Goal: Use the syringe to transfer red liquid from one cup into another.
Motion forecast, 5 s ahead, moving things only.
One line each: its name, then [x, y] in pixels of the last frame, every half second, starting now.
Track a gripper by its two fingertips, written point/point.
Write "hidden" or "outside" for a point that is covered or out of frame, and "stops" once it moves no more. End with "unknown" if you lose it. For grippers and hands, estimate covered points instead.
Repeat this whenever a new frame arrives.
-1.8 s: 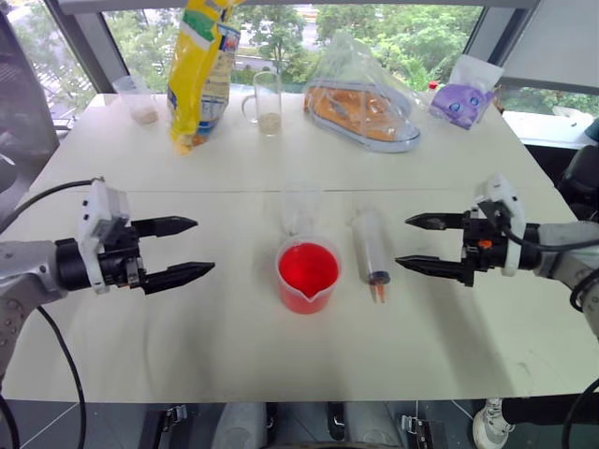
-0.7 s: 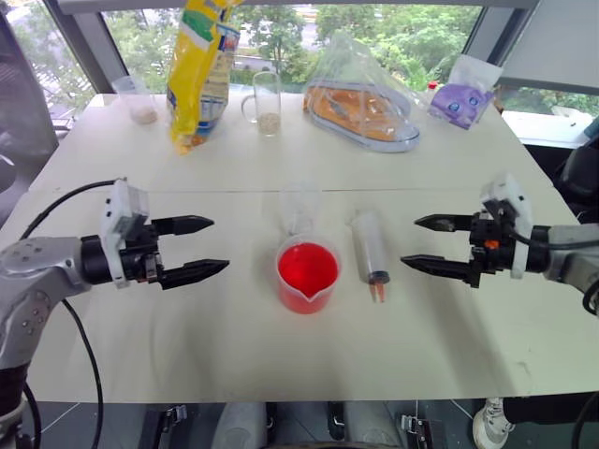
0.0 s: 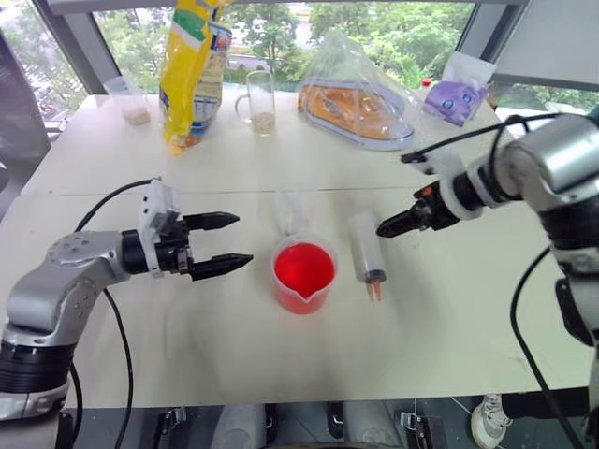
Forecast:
clear plastic syringe: [371, 246] [371, 246] [371, 246] [385, 240] [378, 193] [356, 120] [325, 148] [314, 187] [302, 226] [299, 233] [299, 233]
left gripper: [240, 219]/[254, 257] [244, 221]/[259, 259] [244, 218]/[260, 256] [243, 207]/[259, 245] [241, 185]/[256, 222] [238, 156]/[252, 192] [248, 145]/[259, 184] [271, 151]/[277, 195] [293, 158]/[296, 206] [300, 171]/[304, 219] [301, 189]/[303, 212]
right gripper: [393, 223]/[376, 233] [376, 231]/[353, 241] [375, 234]/[350, 242] [385, 225]/[363, 233] [381, 177]/[354, 190] [369, 103]/[330, 124] [333, 134]/[299, 159] [317, 171]/[289, 197] [301, 209]/[280, 235] [298, 216]/[277, 242] [297, 216]/[277, 242]

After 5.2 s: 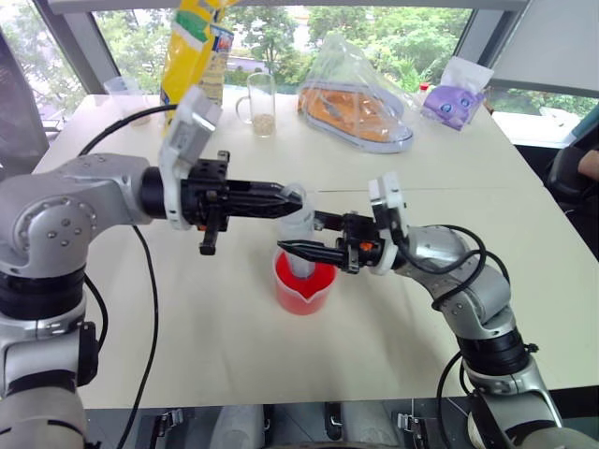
clear plastic syringe: [299, 234] [300, 227] [300, 225] [298, 218] [297, 204] [296, 176] [287, 126] [283, 137] [283, 139] [285, 142] [289, 149]
left gripper: [301, 197]/[302, 205] [306, 188]/[307, 195] [305, 181]/[306, 189] [299, 174]/[301, 196] [274, 162]/[278, 204] [242, 148]/[249, 186] [226, 136]/[237, 173] [243, 77]/[264, 110] [269, 74]/[288, 94] [283, 84]/[288, 90] [288, 95]/[293, 101]
right gripper: [297, 216]/[277, 243] [299, 210]/[280, 237] [299, 215]/[280, 240] [298, 210]/[278, 237] [298, 197]/[276, 226] [298, 172]/[276, 196] [289, 121]/[270, 137] [284, 130]/[265, 147] [283, 132]/[264, 149] [285, 136]/[266, 152] [290, 138]/[271, 153]

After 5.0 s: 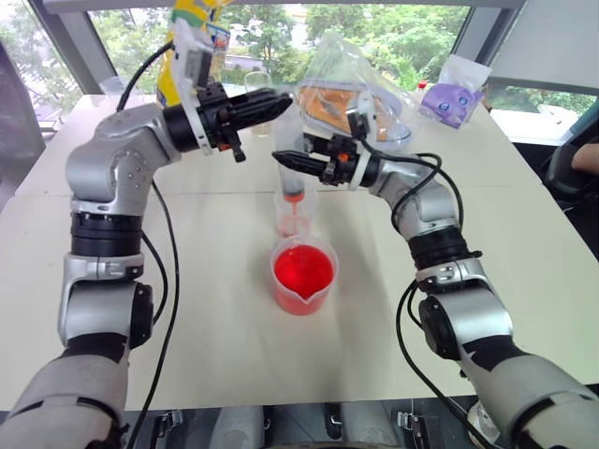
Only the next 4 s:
clear plastic syringe: [289, 149] [289, 154] [289, 154] [287, 143] [296, 132] [346, 152] [395, 225] [400, 249] [399, 248]
left gripper: [288, 95]/[293, 101] [289, 108]/[294, 113] [291, 106]/[295, 111] [288, 92]/[310, 120] [245, 114]/[266, 142] [236, 156]/[256, 185] [243, 173]/[261, 204] [240, 181]/[258, 214] [227, 203]/[245, 238]
right gripper: [290, 138]/[271, 153] [290, 139]/[271, 156] [290, 138]/[271, 154] [288, 125]/[269, 140] [298, 116]/[276, 133] [348, 130]/[325, 146] [395, 200]/[372, 214] [399, 214]/[371, 233] [403, 192]/[381, 221]

